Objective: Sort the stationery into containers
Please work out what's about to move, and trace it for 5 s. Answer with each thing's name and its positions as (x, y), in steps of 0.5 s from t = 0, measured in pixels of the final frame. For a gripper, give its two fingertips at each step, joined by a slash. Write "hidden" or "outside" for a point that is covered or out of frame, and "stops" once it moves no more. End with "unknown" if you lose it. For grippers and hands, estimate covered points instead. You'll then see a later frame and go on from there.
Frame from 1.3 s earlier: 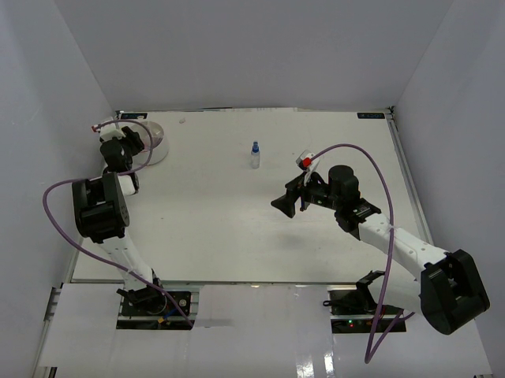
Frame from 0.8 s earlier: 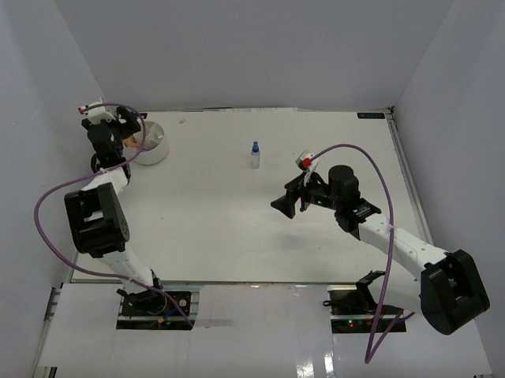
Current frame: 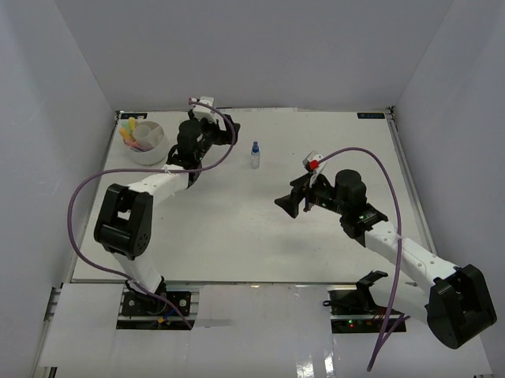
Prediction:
small clear bottle with blue cap: (255, 155) hidden (255, 155) (255, 155) (255, 155) (214, 139) (158, 127) (138, 129) (140, 131) (142, 134) hidden
robot's left gripper: (217, 121)/(239, 125) (246, 132)/(267, 140) (250, 137)/(266, 142) (253, 140)/(266, 144) (256, 143)/(261, 145) (229, 127)/(234, 128) (131, 107)/(137, 105) (121, 114)/(126, 112) (123, 112)/(129, 110) (130, 116)/(135, 114) (136, 128)/(141, 127)

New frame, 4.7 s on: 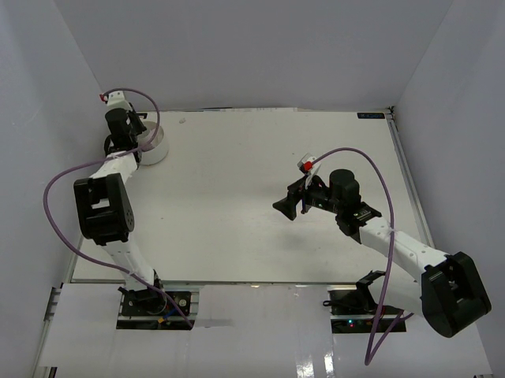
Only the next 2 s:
robot's left gripper: (131, 118)/(136, 116) (134, 128)/(143, 125) (124, 129)/(147, 121) (110, 131)/(140, 125) (131, 187)/(160, 184)
robot's right gripper: (273, 204)/(287, 188) (273, 204)/(286, 188) (276, 200)/(290, 183) (315, 171)/(342, 162) (337, 188)/(366, 183)

